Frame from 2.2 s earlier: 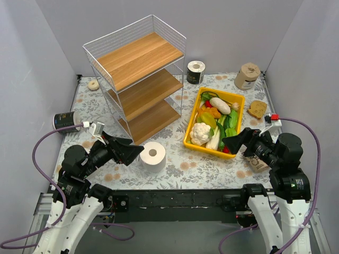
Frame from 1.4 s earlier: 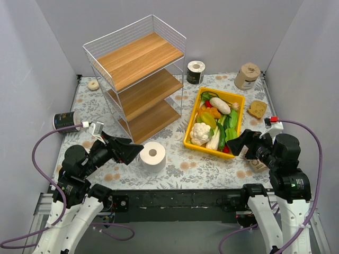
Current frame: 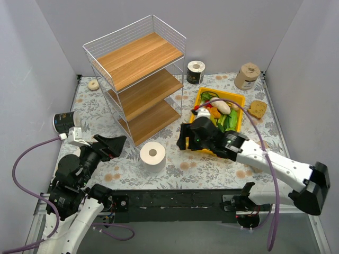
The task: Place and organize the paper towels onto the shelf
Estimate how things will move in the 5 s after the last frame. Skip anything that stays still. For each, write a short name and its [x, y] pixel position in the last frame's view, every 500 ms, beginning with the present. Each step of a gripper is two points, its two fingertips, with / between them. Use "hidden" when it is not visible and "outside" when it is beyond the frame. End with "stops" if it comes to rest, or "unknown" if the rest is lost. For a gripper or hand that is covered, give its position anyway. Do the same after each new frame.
white paper towel roll: [153, 157] [152, 157] [152, 157] [152, 157] [152, 157] [152, 150] [154, 137] [153, 89] [158, 58] [159, 46] [156, 42]
robot's right gripper: [178, 143]/[192, 141] [149, 152]/[164, 149] [151, 150]/[165, 147] [152, 150]/[165, 148] [155, 150]/[163, 148] [157, 150]/[165, 149] [161, 132]/[169, 131] [168, 83]/[178, 82] [162, 55]/[174, 55] [170, 43]/[180, 45] [167, 39]/[177, 42]

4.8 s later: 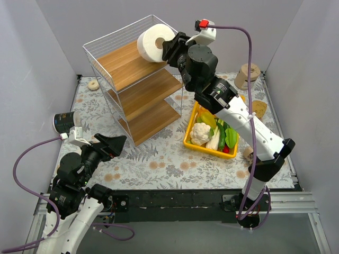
white paper towel roll: [156, 43] [156, 39] [150, 33] stops
robot's left gripper: [111, 140]/[125, 135] [112, 140]/[125, 135] [112, 140]/[125, 135] [102, 140]/[115, 130] [95, 151]/[108, 133] [86, 156]/[98, 137] [76, 154]/[85, 134] [72, 165]/[77, 145] [76, 170]/[79, 150] [80, 175]/[82, 156] [79, 173]/[80, 153]
robot's right gripper: [166, 42]/[176, 45] [165, 35]/[177, 39] [166, 29]/[178, 33] [186, 66]/[198, 67] [220, 116]/[231, 115] [223, 126]/[234, 125] [225, 126]/[236, 126] [220, 127]/[231, 127] [224, 130]/[234, 130] stops

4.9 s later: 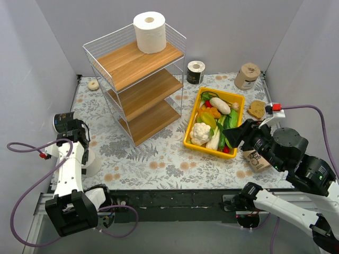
white paper towel roll: [86, 162] [86, 162] [86, 162] [86, 162] [86, 162] [86, 162] [86, 162] [86, 162] [86, 158] [101, 155] [120, 155]
robot's left gripper: [80, 174]/[81, 154] [76, 170]/[78, 151] [79, 172]/[82, 153] [76, 168]/[78, 148] [80, 172]/[82, 155] [78, 170]/[80, 153] [78, 173]/[80, 157] [81, 175]/[82, 162] [80, 167]/[80, 161] [93, 162]/[96, 156] [112, 161]/[117, 157]
robot's right gripper: [223, 130]/[234, 129] [221, 132]/[232, 131] [225, 134]/[235, 133] [225, 134]/[235, 133] [225, 134]/[235, 133] [226, 134]/[236, 133] [220, 135]/[232, 134] stops

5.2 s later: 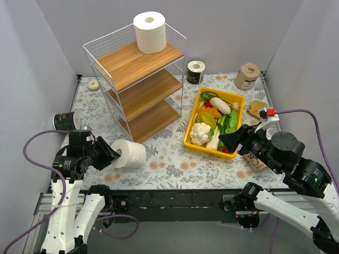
white paper towel roll: [128, 155] [125, 118] [123, 79] [121, 58] [115, 50] [116, 48] [120, 46] [124, 44] stops
robot's left gripper: [114, 160]/[119, 155] [107, 124]/[112, 120] [109, 84]/[113, 80] [102, 60]/[108, 55] [95, 54]/[101, 50] [92, 51]/[103, 44] [89, 50]/[104, 40] [97, 114]/[114, 108] [114, 154]/[127, 146] [122, 152]/[135, 146] [125, 152]/[138, 148]
robot's right gripper: [219, 135]/[230, 133] [221, 136]/[232, 133] [230, 135]/[241, 132] [236, 135]/[248, 133] [236, 135]/[249, 133] [237, 135]/[250, 133] [238, 134]/[251, 132] [234, 141]/[247, 139] [225, 120]/[242, 122] [254, 137]/[268, 145] [273, 144]/[282, 157]

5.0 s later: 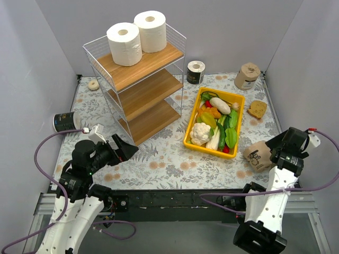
brown paper-wrapped roll: [260, 157] [259, 156] [259, 156] [256, 152] [253, 146] [254, 144] [261, 113] [205, 96] [175, 99] [166, 95] [160, 89]
robot's right gripper: [273, 144]/[283, 156] [269, 150]/[278, 164] [271, 153]/[278, 170] [256, 146]/[264, 161] [250, 143]/[257, 155] [253, 144]/[257, 149] [267, 115]/[274, 119] [207, 102]/[213, 97] [176, 110]/[178, 103] [168, 105]/[169, 98] [164, 101]/[165, 92]

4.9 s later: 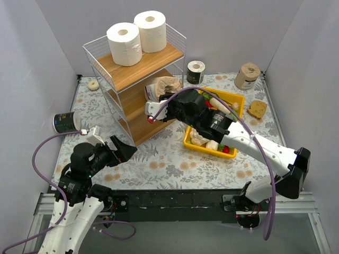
brown paper-wrapped roll: [163, 90] [154, 85] [150, 86] [150, 86] [150, 86] [148, 84] [147, 82] [147, 79] [150, 78] [155, 76] [155, 76]
robot's right gripper: [165, 102]/[166, 93] [162, 95]/[164, 81] [163, 96]/[167, 84] [173, 91]/[179, 85] [156, 95]/[160, 91] [156, 90]/[161, 87] [158, 87]/[164, 84] [135, 99]/[140, 95] [132, 92]/[138, 88] [144, 89]/[152, 85] [171, 89]/[181, 83]

